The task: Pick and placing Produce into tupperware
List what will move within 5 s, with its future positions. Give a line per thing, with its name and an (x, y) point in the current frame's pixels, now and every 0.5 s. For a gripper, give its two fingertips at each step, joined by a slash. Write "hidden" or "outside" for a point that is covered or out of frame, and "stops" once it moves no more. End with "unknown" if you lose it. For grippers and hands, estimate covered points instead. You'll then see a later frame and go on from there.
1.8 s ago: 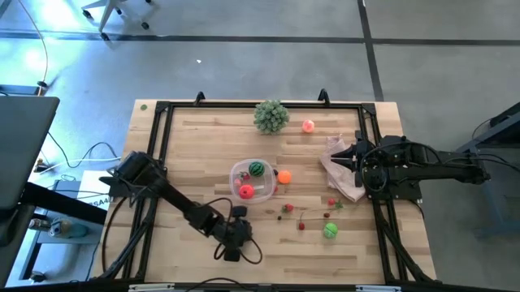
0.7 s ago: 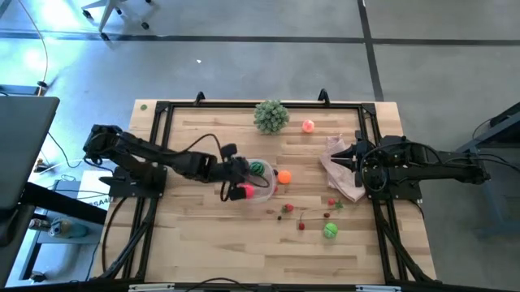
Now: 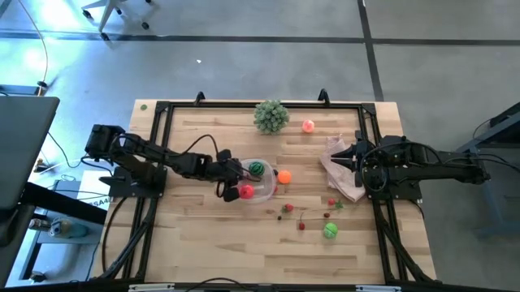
robot's left gripper: (242, 175)/(243, 178) (243, 175)/(244, 178) (243, 174)/(244, 179) (243, 171)/(245, 179) (238, 159)/(239, 165) (225, 171)/(225, 175) (219, 174)/(219, 176) (216, 175)/(216, 177) (208, 178)/(208, 180) stops
robot's right gripper: (331, 160)/(331, 157) (331, 160)/(331, 157) (331, 160)/(331, 157) (331, 160)/(331, 157) (331, 160)/(331, 157) (331, 160)/(331, 157) (331, 160)/(331, 157) (331, 160)/(331, 157) (331, 159)/(331, 156) (316, 157)/(316, 154) (326, 179)/(326, 178)

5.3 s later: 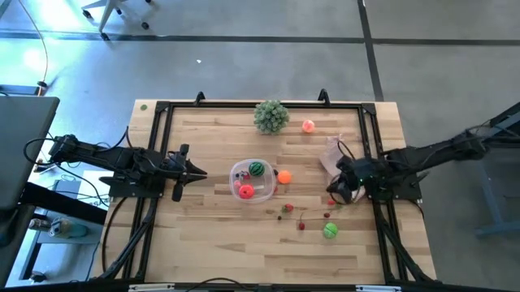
robot's right gripper: (327, 191)/(328, 189) (324, 194)/(324, 192) (316, 198)/(316, 195) (328, 196)/(330, 193) (337, 206)/(340, 203) (331, 204)/(337, 198) (328, 204)/(335, 197) (327, 208)/(334, 200) (330, 208)/(336, 201) stops

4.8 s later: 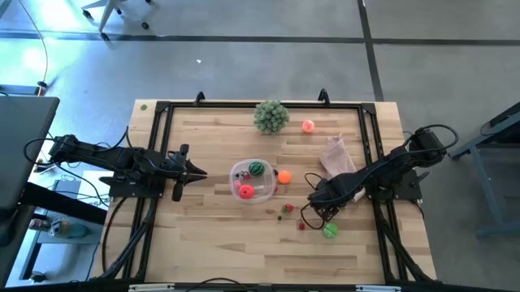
robot's right gripper: (334, 208)/(339, 201) (333, 207)/(337, 203) (331, 205)/(335, 201) (310, 197)/(312, 193) (268, 178)/(269, 172) (252, 180)/(252, 175) (249, 182)/(250, 177) (246, 182)/(247, 177) stops

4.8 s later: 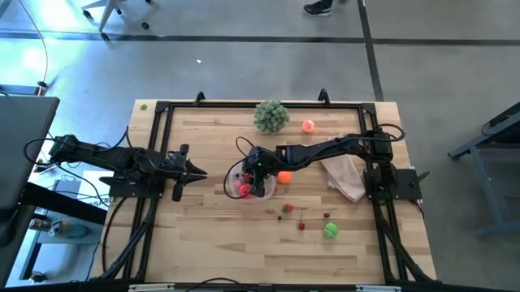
robot's right gripper: (244, 182)/(245, 175) (245, 177)/(245, 168) (273, 168)/(276, 158) (277, 179)/(280, 170) (273, 182)/(276, 174) (268, 189)/(269, 181) (271, 184)/(272, 176) (295, 188)/(298, 180) (294, 184)/(298, 175) (299, 183)/(302, 175) (295, 183)/(298, 175)

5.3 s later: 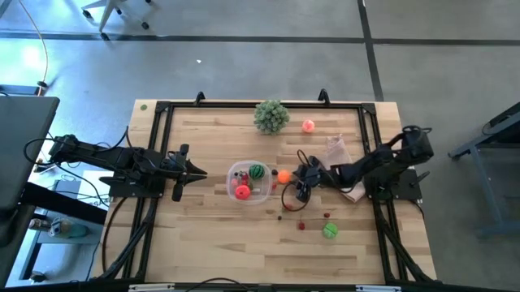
toy orange: (284, 177) (283, 175) (283, 175) (282, 175) (281, 175) (281, 175) (283, 178) (285, 179) (286, 178) (272, 173) (251, 173)
robot's right gripper: (289, 183)/(292, 175) (287, 184)/(290, 174) (285, 182)/(289, 171) (279, 182)/(283, 170) (276, 183)/(280, 172) (278, 184)/(281, 174) (280, 187)/(284, 176) (282, 186)/(286, 176) (281, 183)/(285, 173) (267, 180)/(268, 167) (243, 181)/(243, 169)

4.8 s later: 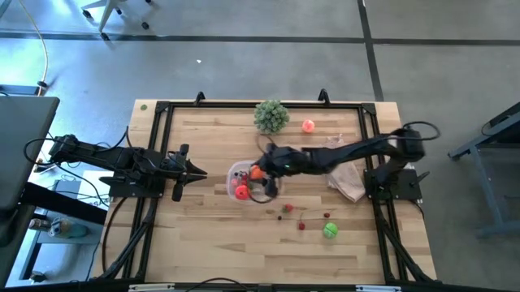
toy orange: (257, 172) (243, 175) (240, 174) (240, 173) (238, 176) stops
robot's right gripper: (251, 179)/(252, 166) (238, 182)/(239, 171) (237, 182)/(237, 171) (238, 180)/(238, 167) (237, 179)/(238, 166) (263, 172)/(265, 158) (286, 174)/(291, 161) (288, 180)/(292, 168) (286, 179)/(289, 166) (276, 181)/(279, 169) (273, 179)/(275, 170)

